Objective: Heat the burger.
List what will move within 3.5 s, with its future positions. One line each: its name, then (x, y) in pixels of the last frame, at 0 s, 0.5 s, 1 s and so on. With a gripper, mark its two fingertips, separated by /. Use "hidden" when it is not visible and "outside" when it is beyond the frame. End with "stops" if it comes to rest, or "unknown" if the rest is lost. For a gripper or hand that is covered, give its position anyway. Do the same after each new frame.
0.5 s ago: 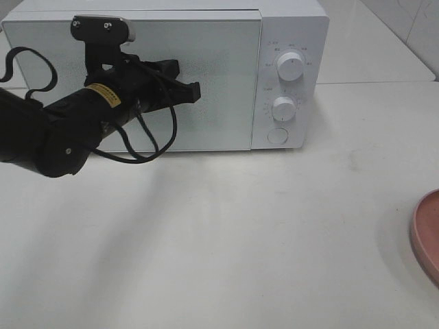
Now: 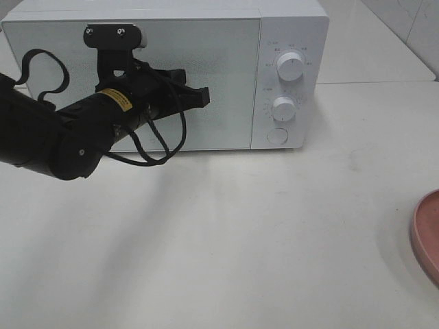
black robot gripper: (206, 97)/(183, 76) (150, 159)/(140, 141) (94, 221)/(97, 205) (60, 258)/(71, 244) outside outside outside outside

